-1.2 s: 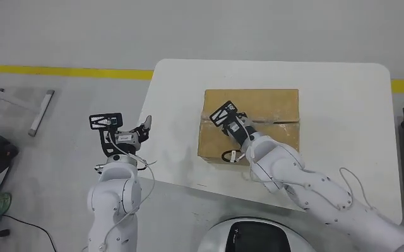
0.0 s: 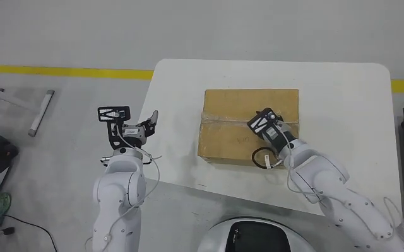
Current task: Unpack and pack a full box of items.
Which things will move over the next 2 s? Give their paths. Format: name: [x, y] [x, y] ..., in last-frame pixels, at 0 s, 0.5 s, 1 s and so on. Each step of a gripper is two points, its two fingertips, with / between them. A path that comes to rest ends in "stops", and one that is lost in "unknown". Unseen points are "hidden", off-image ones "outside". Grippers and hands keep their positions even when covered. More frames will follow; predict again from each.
robot's left gripper: [115, 115]/[160, 113] [118, 114]/[162, 113] [122, 112]/[166, 112] [140, 109]/[184, 114] [152, 109]/[195, 119]
robot's right gripper: [256, 114]/[256, 113] [266, 114]/[266, 114] [308, 89]/[309, 89] [383, 79]/[383, 79] [376, 87]/outside

